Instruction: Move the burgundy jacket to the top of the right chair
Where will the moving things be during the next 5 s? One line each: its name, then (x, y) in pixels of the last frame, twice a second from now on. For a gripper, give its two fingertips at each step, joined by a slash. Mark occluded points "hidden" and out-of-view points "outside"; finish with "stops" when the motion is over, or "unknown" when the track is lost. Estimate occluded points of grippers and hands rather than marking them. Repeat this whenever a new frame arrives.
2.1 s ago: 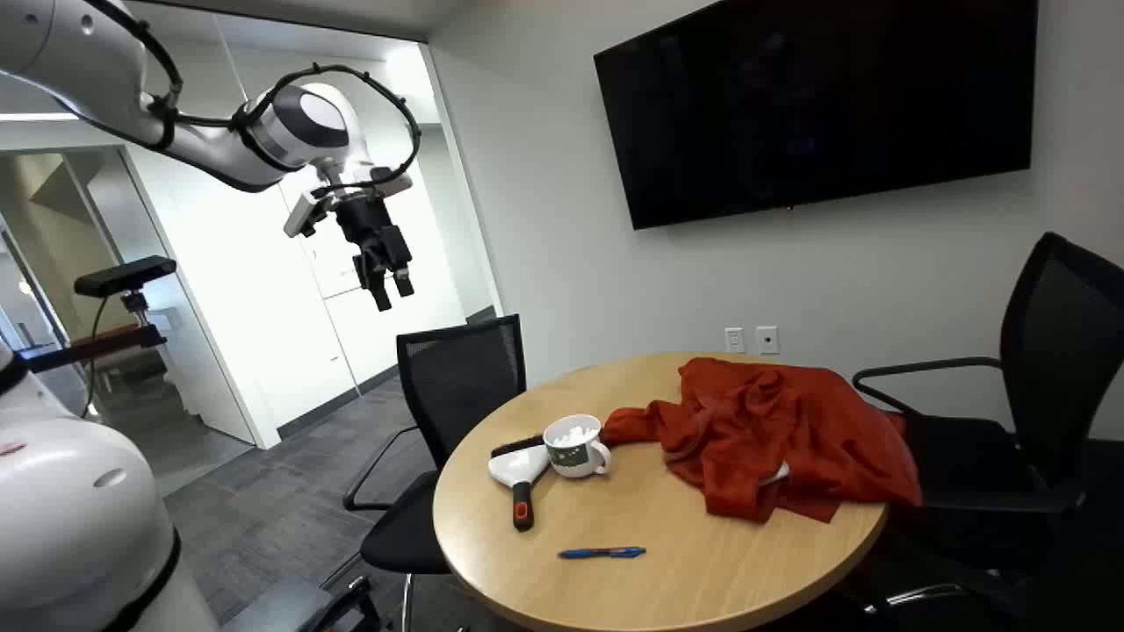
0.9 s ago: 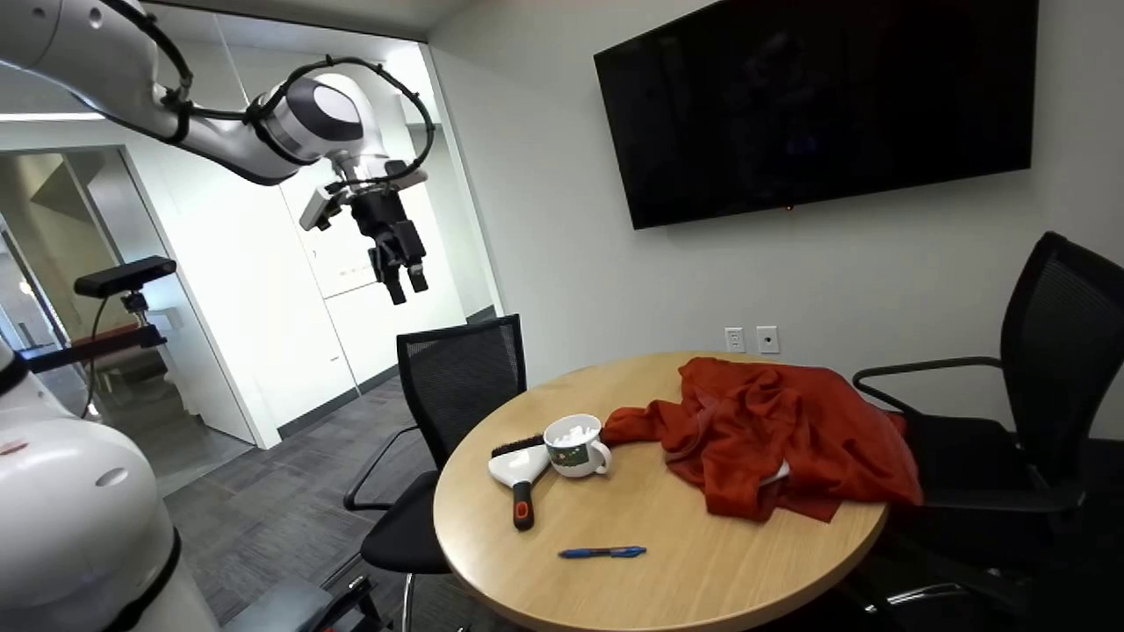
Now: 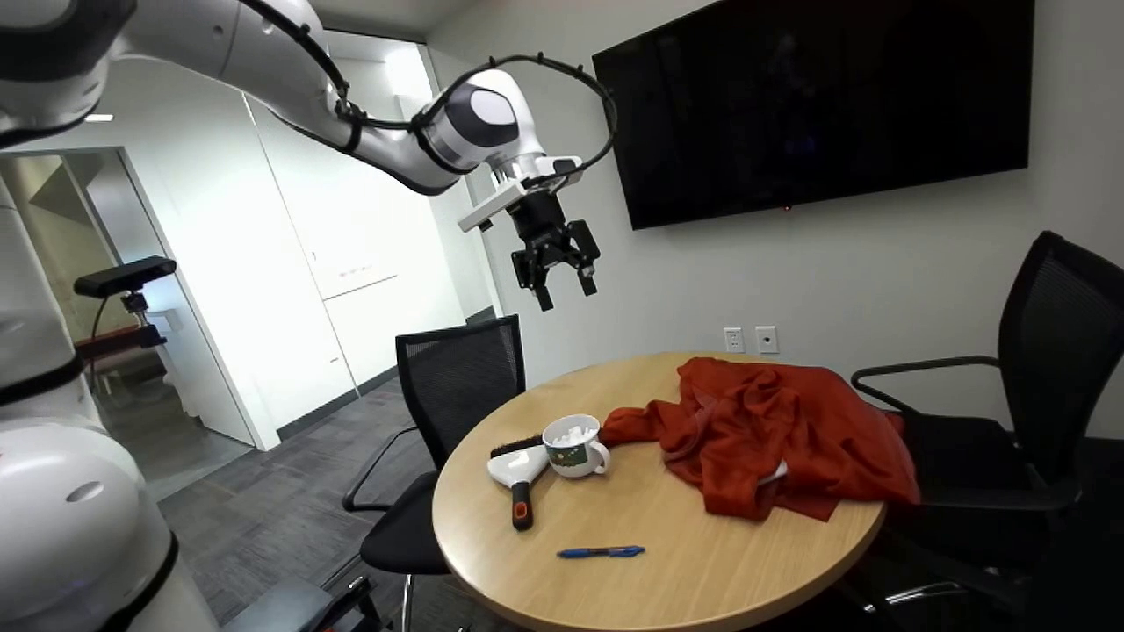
gripper: (590, 294)/(549, 309) (594, 297)/(555, 312) (672, 356)/(628, 360) (711, 395)/(662, 390) (715, 417)/(671, 402) (774, 472)/(737, 437) (783, 484)/(748, 444) (800, 489)/(770, 444) (809, 485)/(784, 437) (808, 493)/(784, 446) (792, 483)/(780, 457)

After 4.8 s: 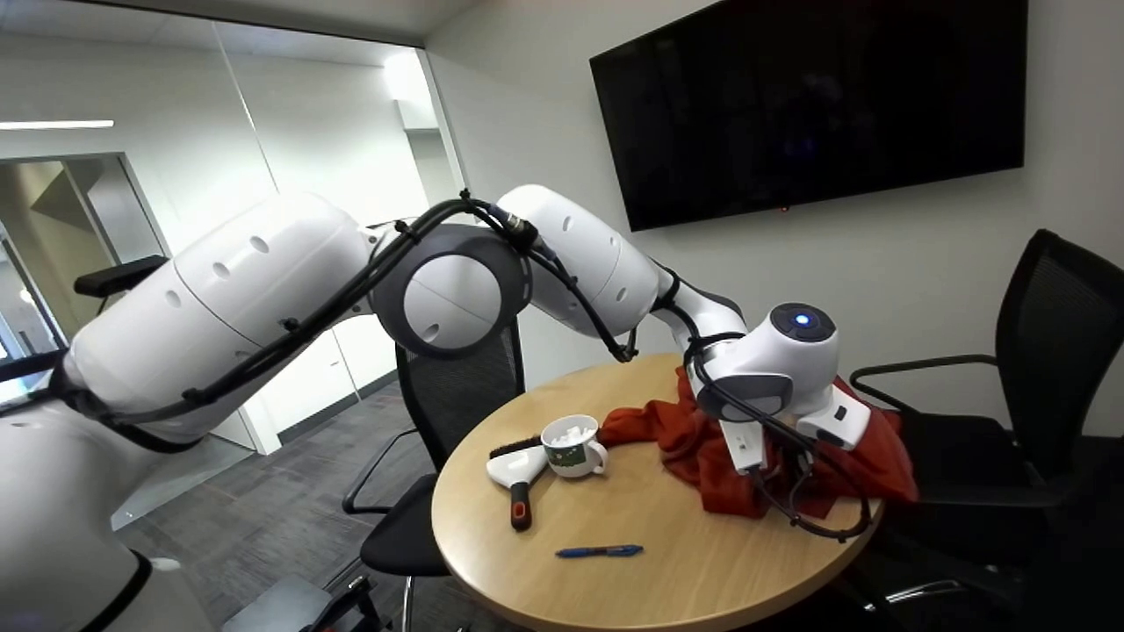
burgundy jacket: (778, 435) (778, 435) (781, 434) (792, 430) (828, 432) (852, 455) (877, 438) (918, 406) (958, 373) (994, 405) (1008, 504)
gripper: (797, 489)/(780, 452) (786, 472)/(782, 462) (788, 462)/(785, 455) (801, 412)/(797, 405) (849, 342)/(842, 336) (856, 350)/(848, 343) (902, 270)/(892, 265) (941, 76)/(926, 76) outside outside outside

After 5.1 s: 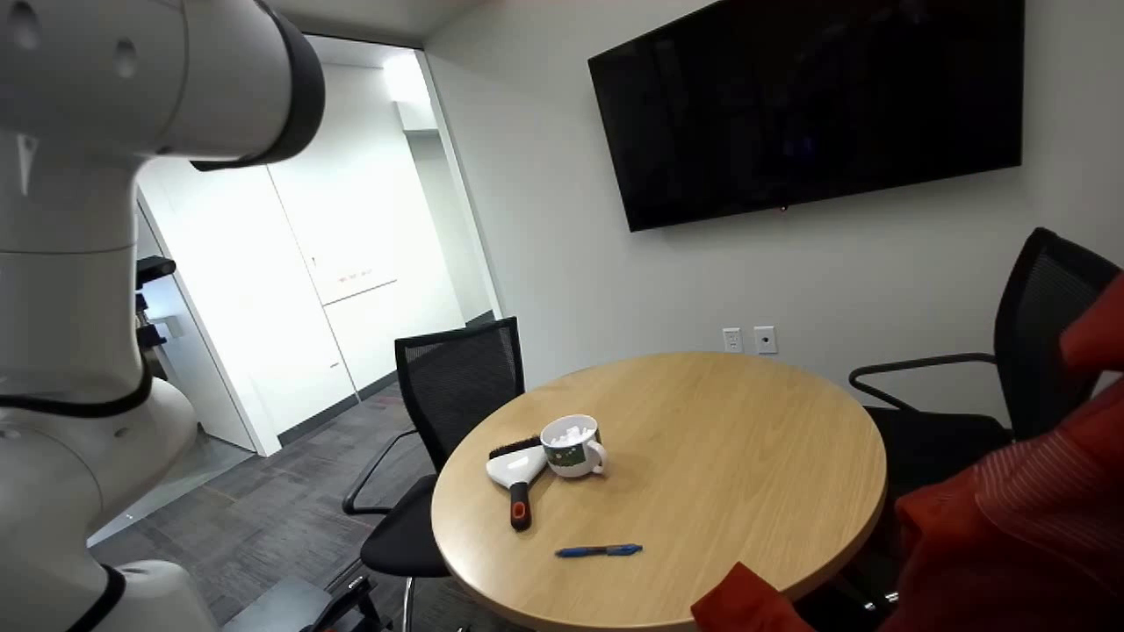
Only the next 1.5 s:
burgundy jacket: (1010, 534) (1025, 568) (1026, 575) (1026, 581)

